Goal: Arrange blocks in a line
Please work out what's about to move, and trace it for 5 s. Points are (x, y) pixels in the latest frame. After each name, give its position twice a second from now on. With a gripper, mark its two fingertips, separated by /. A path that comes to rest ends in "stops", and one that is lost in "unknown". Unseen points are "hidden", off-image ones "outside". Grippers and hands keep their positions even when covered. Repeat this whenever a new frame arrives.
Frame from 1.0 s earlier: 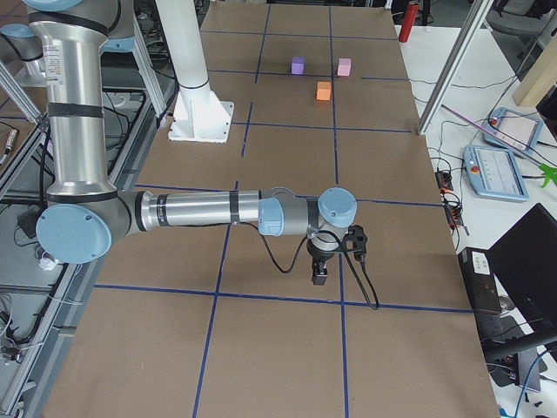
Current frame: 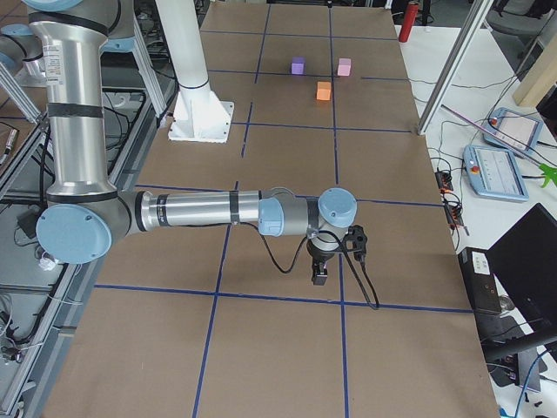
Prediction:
orange block: (324, 91) (324, 91) (324, 91) (324, 90) (326, 86) (328, 82) (326, 76) (322, 68) stops
right gripper: outside outside outside (328, 89)/(328, 81) (329, 87)/(329, 79) (329, 84)/(329, 78) (326, 79)/(327, 73) (322, 71)/(323, 65) outside outside outside

